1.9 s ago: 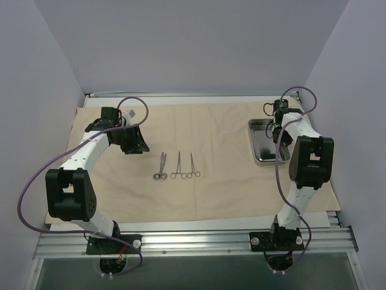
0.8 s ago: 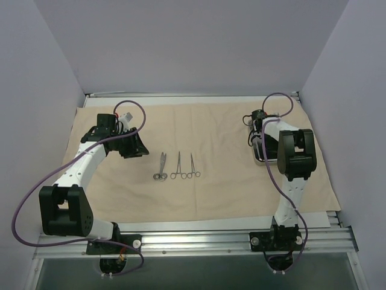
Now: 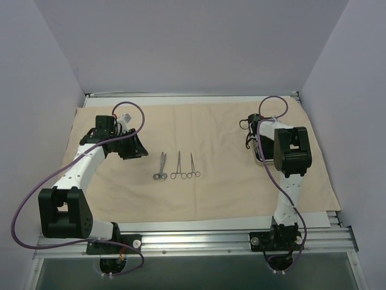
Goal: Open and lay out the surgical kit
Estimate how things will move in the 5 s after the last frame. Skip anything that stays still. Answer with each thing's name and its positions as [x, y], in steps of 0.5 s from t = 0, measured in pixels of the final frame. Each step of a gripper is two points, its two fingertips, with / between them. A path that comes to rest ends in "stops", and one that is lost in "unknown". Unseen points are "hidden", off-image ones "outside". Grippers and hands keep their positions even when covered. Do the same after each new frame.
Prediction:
thin metal tweezers: hidden hidden hidden hidden [207, 132] [190, 158] [182, 161] hidden hidden hidden [179, 142]
robot's left gripper: [142, 155]/[147, 153] [141, 156]/[147, 153] [141, 156]/[147, 153] [146, 157]/[151, 155] [161, 153]/[165, 150] [171, 150]/[174, 147] [172, 154]/[176, 150] [172, 155]/[176, 150] [175, 154]/[176, 152] [176, 150]/[176, 150] [177, 131]/[177, 131]
robot's right gripper: [282, 153]/[285, 152] [282, 152]/[284, 152] [274, 144]/[275, 144] [260, 138]/[261, 138] [212, 142]/[213, 142] [191, 163]/[192, 163] [186, 168]/[187, 168] [184, 167]/[185, 166] [181, 165]/[182, 165] [179, 164]/[187, 160] [172, 142]/[187, 142]

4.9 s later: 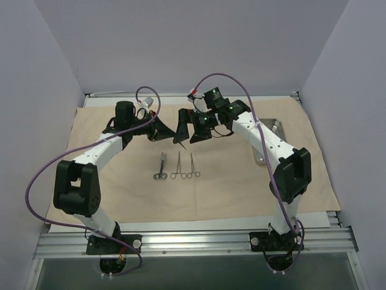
thin metal tweezers: [179, 142] [180, 143] [180, 147] [184, 144] [187, 142] [188, 148] [187, 153] hidden hidden hidden [144, 152]
robot's left gripper: [176, 134]/[176, 134] [176, 133]/[176, 133] [176, 136]/[176, 136] [173, 137]/[175, 134] [160, 134]/[166, 138] [170, 141]/[176, 155] [168, 141]/[174, 157] [176, 146]/[179, 159] [181, 149]/[182, 152] [175, 146]/[175, 146] [146, 157]/[146, 157]
robot's right gripper: [173, 142]/[190, 142] [176, 147]/[185, 147] [178, 147]/[179, 147] [176, 146]/[176, 146] [191, 143]/[192, 144] [186, 154]/[187, 155] [190, 153]/[191, 155] [185, 154]/[186, 155] [184, 154]/[185, 156] [181, 135]/[193, 155] [208, 130]/[224, 142]

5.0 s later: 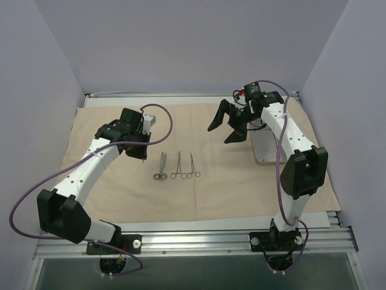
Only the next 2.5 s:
thin metal tweezers: [144, 152] [145, 164] [147, 168] stops
robot's left gripper: [146, 158]/[146, 158] [144, 175]/[144, 175] [149, 175]/[149, 175] [149, 173]/[149, 173] stops
robot's right gripper: [208, 130]/[224, 142] [212, 143]/[230, 152] [215, 144]/[233, 152] [218, 144]/[237, 152] stops

